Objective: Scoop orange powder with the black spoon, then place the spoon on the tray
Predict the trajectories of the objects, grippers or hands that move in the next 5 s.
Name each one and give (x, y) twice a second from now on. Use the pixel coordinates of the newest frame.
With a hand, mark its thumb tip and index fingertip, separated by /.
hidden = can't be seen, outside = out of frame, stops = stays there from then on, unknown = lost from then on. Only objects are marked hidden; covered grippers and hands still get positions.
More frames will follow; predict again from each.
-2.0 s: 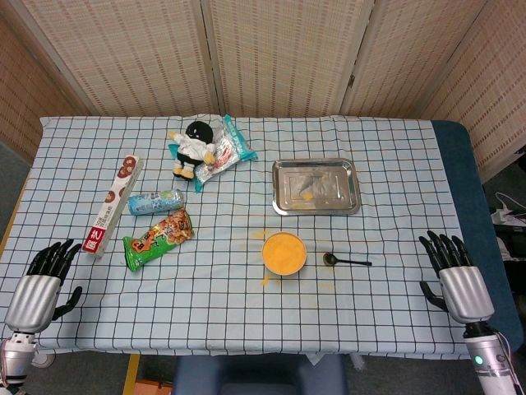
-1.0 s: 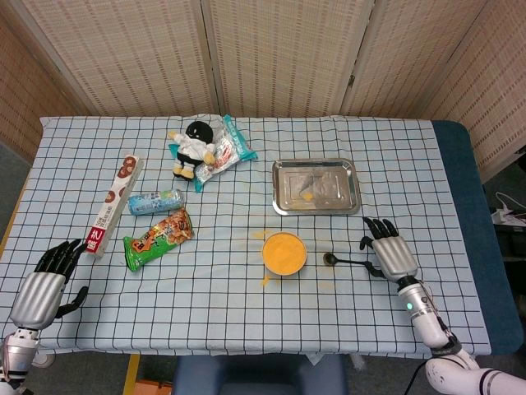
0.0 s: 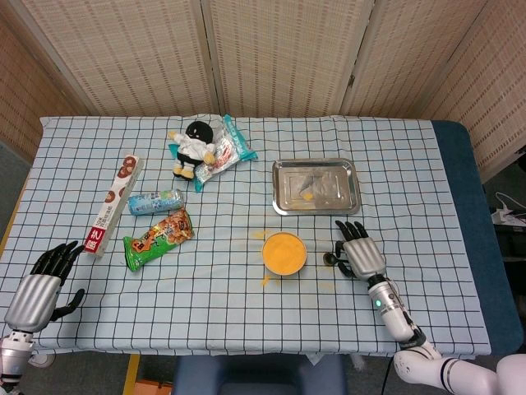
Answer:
black spoon: (344, 261) (344, 260) (344, 248) (301, 243) (291, 242) (291, 241) (291, 241) (291, 241) (288, 238) (290, 242) (297, 252)
right robot hand: (339, 263)/(338, 256) (339, 262)/(338, 257) (339, 250)/(338, 245) (297, 246)/(294, 241) (295, 248)/(286, 233) (312, 237)/(307, 227) (313, 231)/(309, 225) (312, 231)/(309, 227) (311, 233)/(310, 228) (312, 236)/(311, 232) (318, 243)/(316, 239)

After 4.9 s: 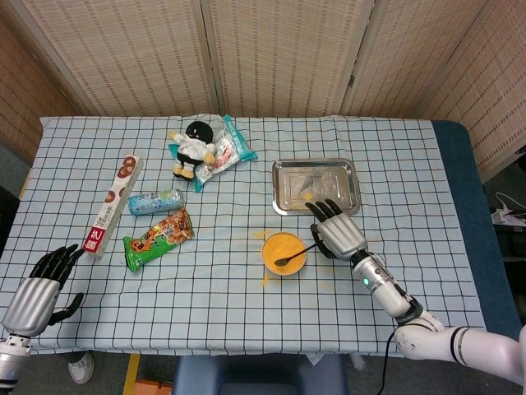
black spoon: (297, 254) (297, 244) (295, 248) (294, 250) (291, 246) (291, 238) (293, 241) (294, 244) (297, 235) (297, 246) (296, 254)
right robot hand: (318, 244)/(316, 240) (317, 236)/(316, 232) (317, 239)/(316, 235) (315, 240)/(313, 236) (312, 238)/(311, 233) (314, 231)/(312, 227) (316, 234)/(314, 230) (317, 238)/(315, 234) (319, 229)/(317, 224) (318, 238)/(317, 234) (318, 245)/(316, 241)

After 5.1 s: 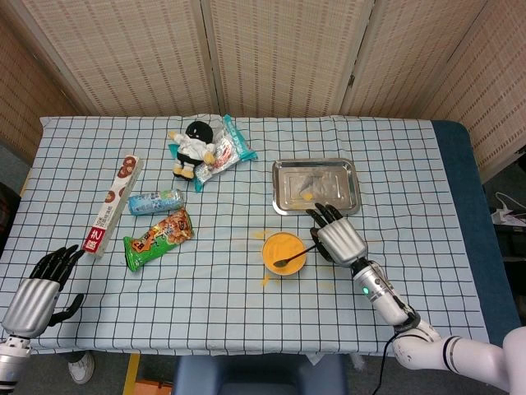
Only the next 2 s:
black spoon: (296, 256) (295, 245) (291, 246) (307, 216) (314, 198)
right robot hand: (318, 246)/(316, 242) (316, 236)/(314, 232) (314, 238)/(312, 234) (330, 213)/(329, 208) (337, 197)/(335, 181)

